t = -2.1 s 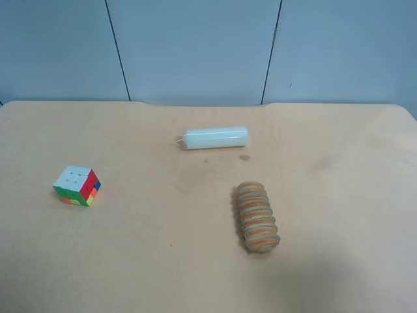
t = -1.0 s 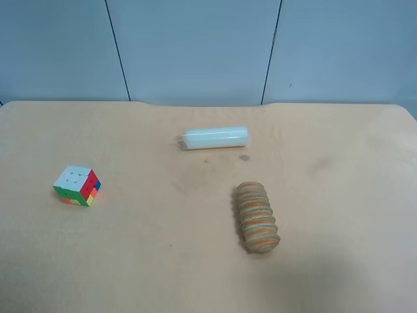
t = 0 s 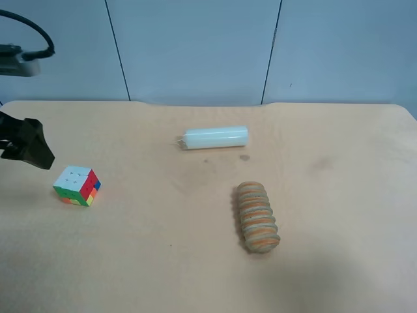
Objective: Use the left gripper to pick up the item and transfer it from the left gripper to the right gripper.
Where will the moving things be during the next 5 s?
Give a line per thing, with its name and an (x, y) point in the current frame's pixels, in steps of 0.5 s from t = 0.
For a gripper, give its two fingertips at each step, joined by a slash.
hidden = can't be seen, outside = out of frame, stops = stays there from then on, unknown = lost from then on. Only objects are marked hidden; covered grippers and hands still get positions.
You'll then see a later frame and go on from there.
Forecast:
Rubik's cube: (77, 186) (77, 186) (77, 186) (77, 186) (77, 186) (77, 186) (77, 184) (78, 180) (70, 147) (102, 137) (149, 137)
left gripper: (51, 165)/(0, 154) (80, 171)/(22, 161) (96, 171)/(44, 160) (99, 184)/(49, 173) (101, 189)/(53, 178) (102, 193)/(55, 182) (100, 192)/(57, 181) (95, 186)/(60, 177) (87, 154)/(51, 144) (118, 147)/(86, 131) (162, 152)/(137, 128)

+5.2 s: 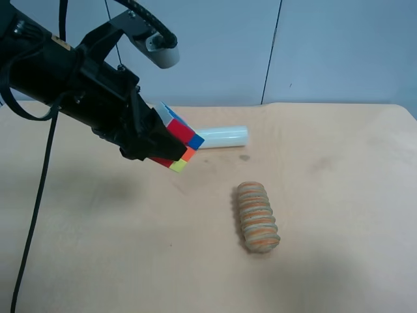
Rubik's cube: (171, 138) (188, 141) (205, 144) (219, 147) (220, 147) (220, 147) (219, 141) (225, 119) (227, 111) (229, 108) (232, 102)
left gripper: (182, 155)/(161, 126) (199, 160)/(178, 127) (215, 165)/(196, 128) (229, 170)/(210, 129) (230, 170)/(211, 129) (230, 170)/(211, 129) (229, 164)/(210, 123) (234, 142)/(214, 100) (237, 134)/(216, 91) (239, 131)/(218, 89) (245, 124)/(221, 83)
right gripper: outside outside outside outside outside (354, 123)/(389, 135) (290, 78)/(321, 107) (265, 70)/(279, 115) (248, 72)/(257, 125) (234, 77)/(242, 136) (220, 69)/(226, 138)

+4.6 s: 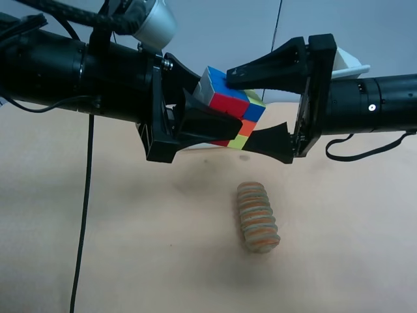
Rubik's cube: (229, 108) (234, 100) (239, 90) (240, 92) (236, 100) (235, 115) (235, 115) (235, 115) (235, 119) (235, 123) (235, 124)
left gripper: (239, 130)/(218, 89) (247, 122)/(222, 81) (253, 110)/(226, 72) (254, 112)/(227, 73) (255, 113)/(226, 71) (264, 105)/(227, 57) (171, 58)/(139, 21) (46, 113)/(9, 81) outside outside outside
right gripper: (227, 78)/(235, 140) (217, 65)/(223, 137) (218, 53)/(220, 130) (219, 56)/(221, 123) (219, 64)/(223, 116) (216, 82)/(222, 126) (216, 83)/(222, 127) (216, 83)/(222, 127) (216, 87)/(223, 130) (216, 91)/(223, 134) (216, 93)/(223, 135)

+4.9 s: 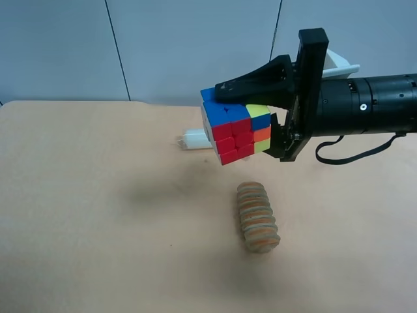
Rubik's cube: (235, 124) (236, 127) (247, 125) (275, 117) (298, 123) (317, 137) (326, 148) (314, 152) (301, 154) (293, 159) (291, 160)
right gripper: (216, 93)/(223, 135) (216, 96)/(224, 137) (226, 99)/(241, 132) (250, 103)/(283, 116) (273, 116)/(311, 120) (295, 134)/(329, 134) (306, 148)/(338, 144) (295, 151)/(327, 147) (286, 146)/(321, 142) (288, 134)/(330, 128) (319, 113)/(373, 103)

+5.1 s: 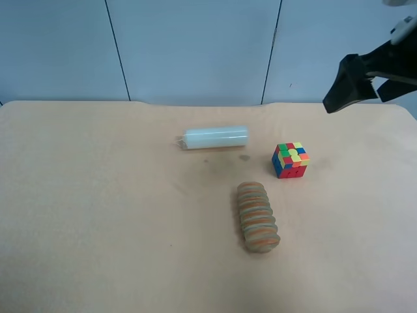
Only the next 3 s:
right gripper: (327, 108)/(382, 98) (383, 137)/(411, 126) outside outside outside outside outside

